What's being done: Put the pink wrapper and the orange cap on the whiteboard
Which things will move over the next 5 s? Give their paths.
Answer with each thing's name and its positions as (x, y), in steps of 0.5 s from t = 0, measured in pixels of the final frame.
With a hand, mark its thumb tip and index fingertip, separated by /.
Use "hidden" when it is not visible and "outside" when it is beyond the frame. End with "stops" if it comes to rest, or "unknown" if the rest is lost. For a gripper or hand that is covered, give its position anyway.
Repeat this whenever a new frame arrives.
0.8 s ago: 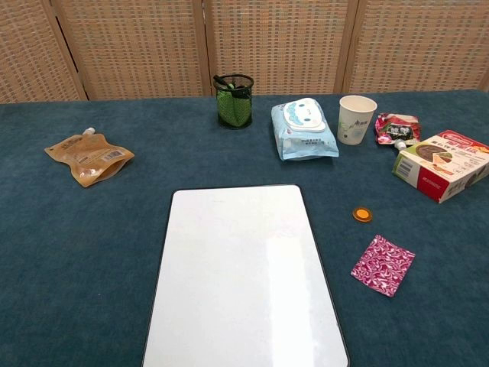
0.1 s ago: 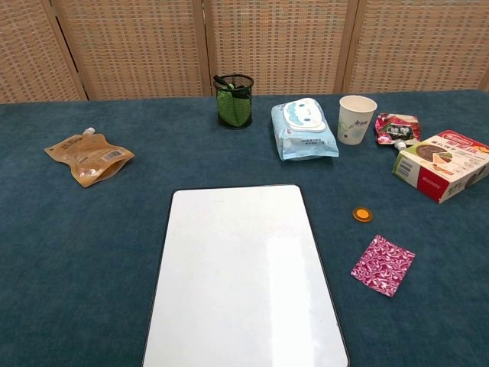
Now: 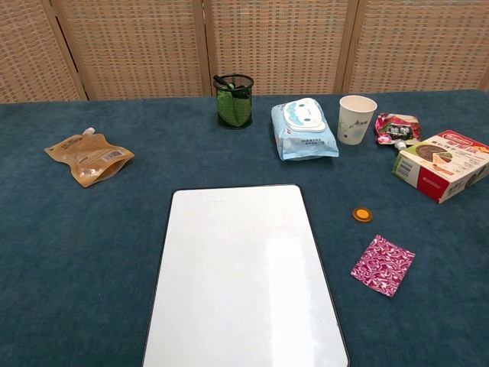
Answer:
pink patterned wrapper: (383, 265) (383, 265) (383, 265) (383, 265) (384, 266) (385, 264) (358, 241) (286, 218) (252, 239) (248, 244) (248, 244)
right robot hand: outside outside (426, 271)/(359, 231) (416, 279)/(353, 243) (410, 284)/(355, 252) (400, 276)/(368, 257) (364, 247)/(350, 236) (293, 226)/(277, 213) (282, 217)/(235, 154) (348, 199)/(326, 168) (368, 209)/(355, 191)

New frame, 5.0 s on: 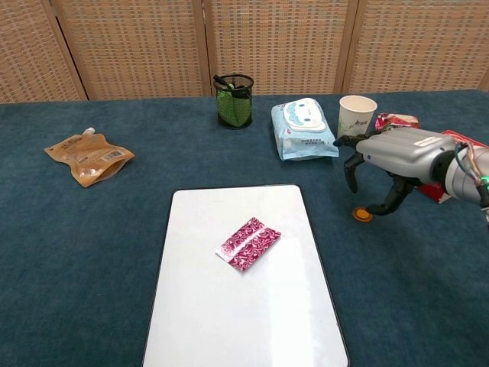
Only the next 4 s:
round orange cap: (362, 215) (362, 215) (362, 215) (362, 215) (363, 216) (331, 206) (278, 212) (250, 230) (244, 236)
right robot hand: (368, 209)/(355, 191) (368, 218)/(355, 201) (369, 223)/(355, 205) (368, 225)/(355, 208) (368, 225)/(357, 209) (335, 216)/(324, 198) (282, 223)/(271, 205) (255, 241)/(245, 222) (254, 241)/(230, 208)

